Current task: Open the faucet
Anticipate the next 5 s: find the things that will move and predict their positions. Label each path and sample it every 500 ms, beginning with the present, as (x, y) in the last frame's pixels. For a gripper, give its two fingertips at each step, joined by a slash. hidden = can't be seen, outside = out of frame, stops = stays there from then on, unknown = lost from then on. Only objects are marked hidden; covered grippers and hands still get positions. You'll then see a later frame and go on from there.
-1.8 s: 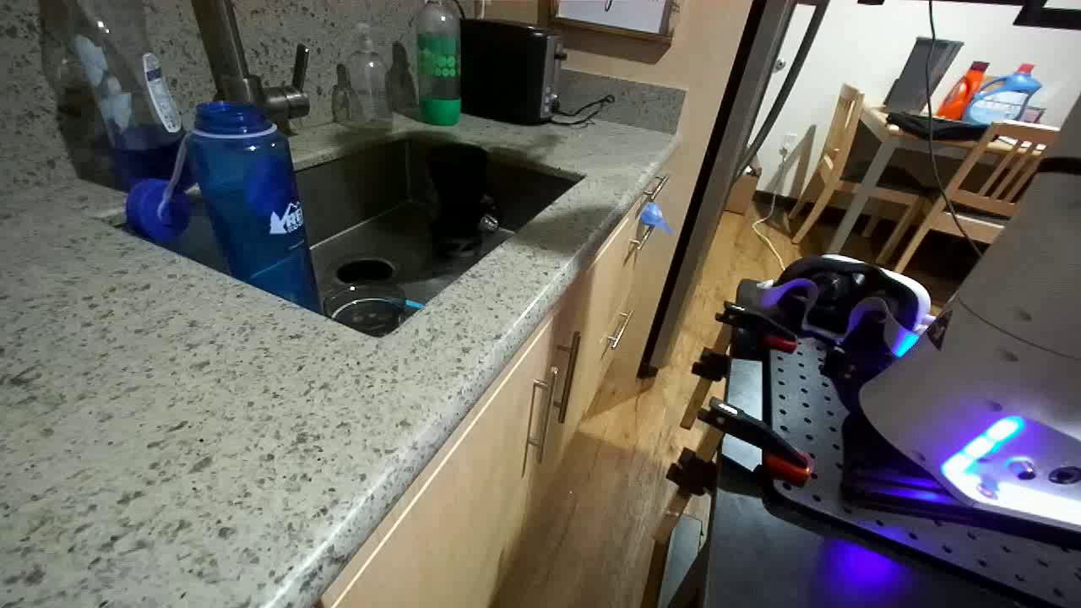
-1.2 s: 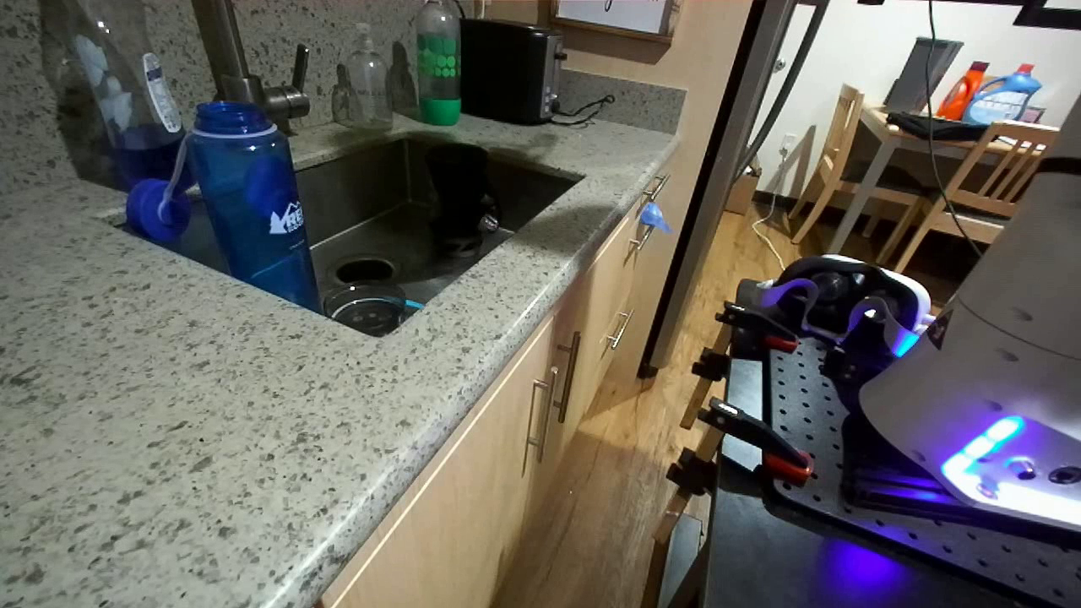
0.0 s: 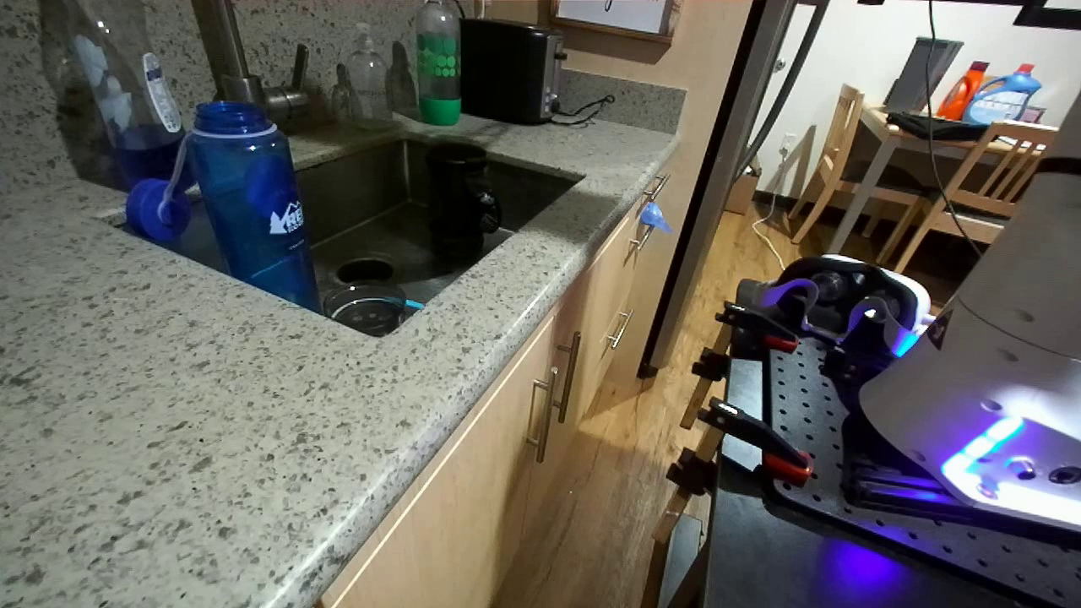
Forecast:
gripper: outside outside outside outside/(527, 18) (561, 1)/(519, 20) (510, 17)/(466, 35) (468, 30)/(430, 43) (438, 42)/(425, 46) (404, 57)/(403, 57) (374, 50)/(374, 50) (375, 62)/(375, 62)

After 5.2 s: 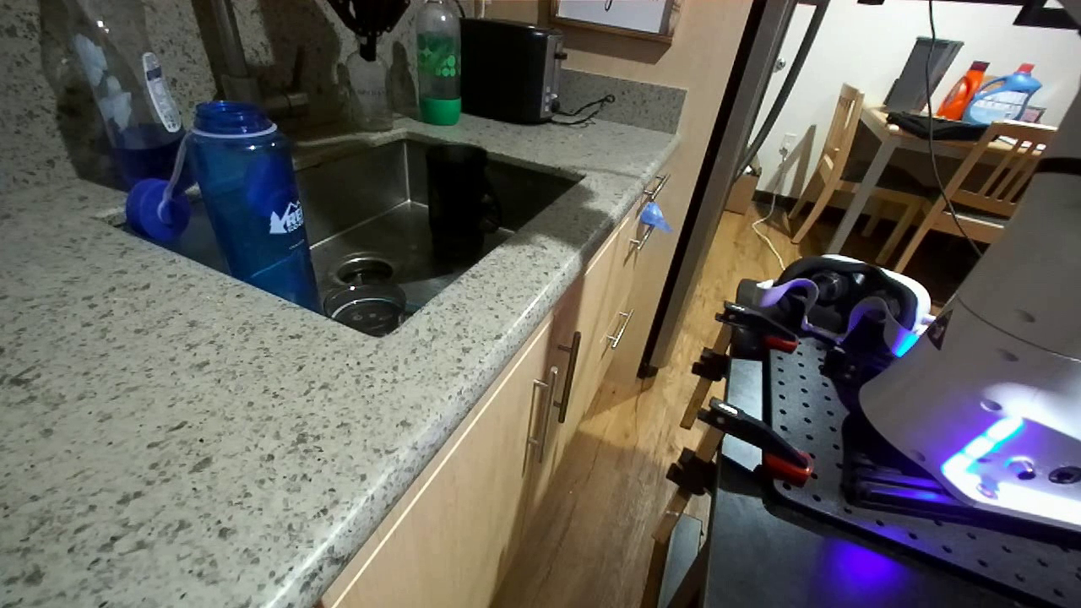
gripper: (367, 57)/(366, 57) (336, 44)/(335, 44) (313, 32)/(313, 32) (307, 36)/(307, 36) (302, 32)/(301, 32) (307, 33)/(307, 33) (308, 44)/(308, 44) (308, 38)/(308, 38) stops

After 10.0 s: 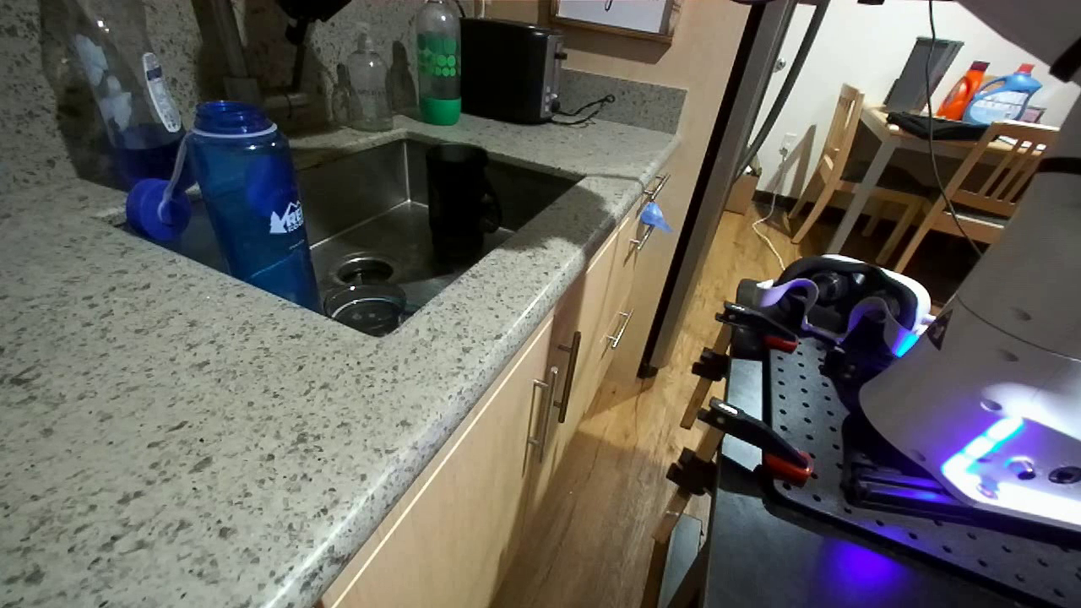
gripper: (293, 41)/(292, 40) (297, 52)/(296, 52) (303, 50)/(302, 50) (306, 50)/(305, 50) (320, 53)/(320, 53) (330, 62)/(329, 62) (328, 53)/(327, 53) (331, 40)/(330, 40) (339, 28)/(338, 28) (357, 25)/(356, 25) (370, 37)/(369, 37)

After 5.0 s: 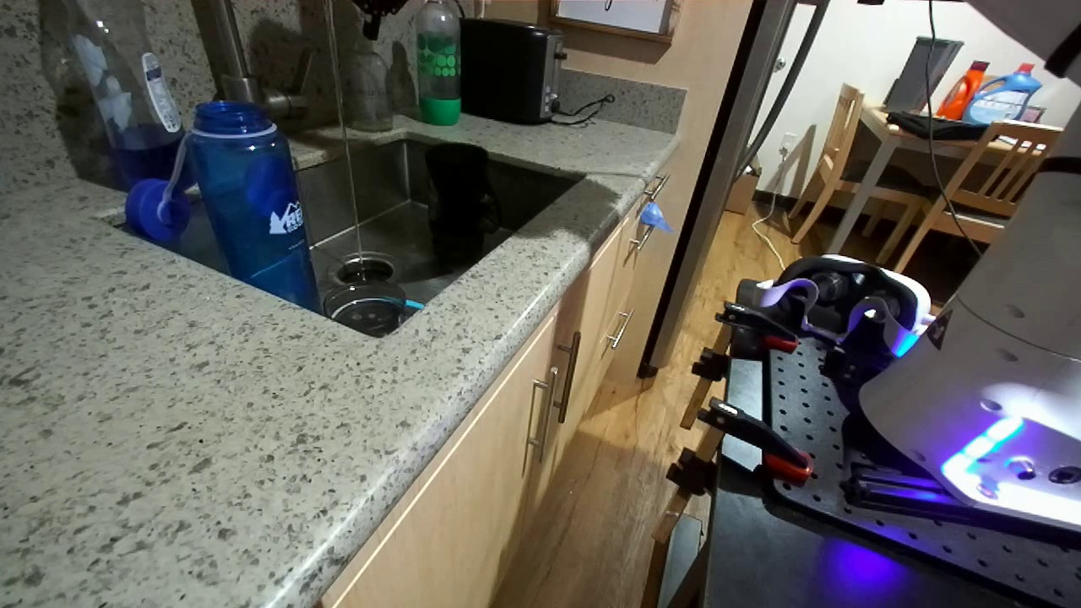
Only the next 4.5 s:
gripper: (370, 37)/(369, 37) (371, 43)/(371, 43) (372, 46)/(371, 46) (395, 65)/(395, 65) (404, 68)/(403, 68) (407, 83)/(406, 83) (416, 97)/(415, 97) (432, 95)/(432, 95) (470, 91)/(469, 92) (515, 95)/(515, 95)

